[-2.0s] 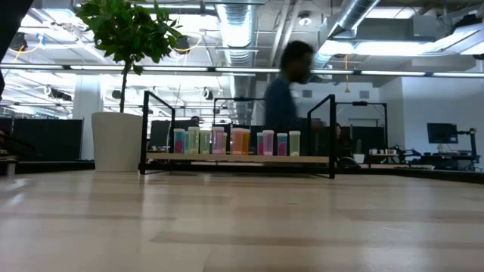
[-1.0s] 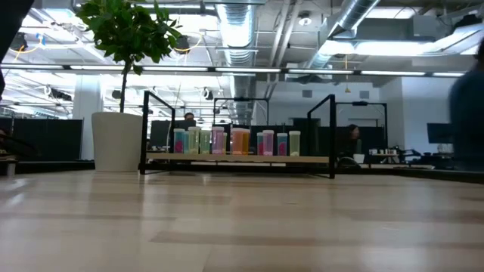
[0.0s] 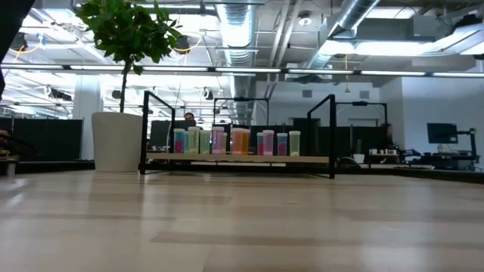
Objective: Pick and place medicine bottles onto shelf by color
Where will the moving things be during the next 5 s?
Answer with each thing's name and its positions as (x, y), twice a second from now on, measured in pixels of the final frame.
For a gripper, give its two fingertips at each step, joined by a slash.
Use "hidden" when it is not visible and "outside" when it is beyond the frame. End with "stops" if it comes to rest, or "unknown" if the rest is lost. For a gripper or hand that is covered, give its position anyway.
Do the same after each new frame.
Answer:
pale green medicine bottle: hidden hidden hidden (282, 68) (272, 94) (263, 120) (256, 136) (259, 136) stops
robot's left gripper: outside outside outside (274, 69)/(281, 65) (261, 111)/(267, 109) (256, 124)/(261, 123) (254, 128)/(259, 127) (257, 127)/(261, 127) (260, 127)/(265, 126) stops

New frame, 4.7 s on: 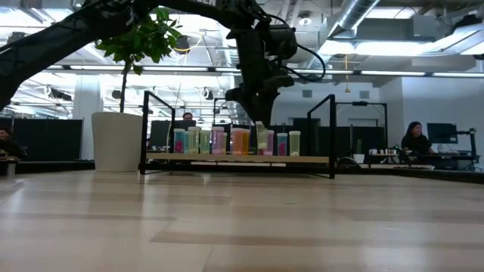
robot's left gripper: (260, 126)/(265, 126) (257, 132)/(262, 132) (255, 135)/(260, 135) (256, 137)/(264, 137) (261, 123)/(271, 122) (265, 73)/(276, 65) outside outside outside outside outside
robot's right gripper: outside outside outside outside outside outside outside (291, 22)/(288, 41) (308, 56)/(306, 74) (342, 55)/(338, 76) (355, 64)/(350, 86)

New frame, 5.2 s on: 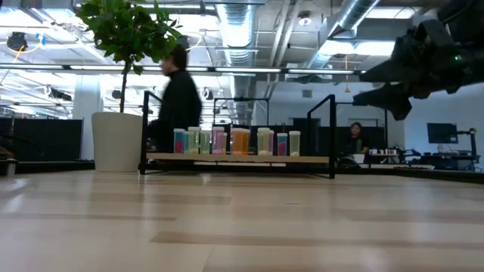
robot's left gripper: outside outside outside (228, 21)/outside (172, 64)/(179, 45) (135, 106)/(141, 92) (125, 122)/(129, 108) (115, 115)/(113, 96) (97, 115)/(91, 92) (100, 116)/(95, 93) (100, 116)/(95, 94)
robot's right gripper: (358, 72)/(352, 94) (369, 114)/(367, 134) (381, 141)/(382, 158) stops

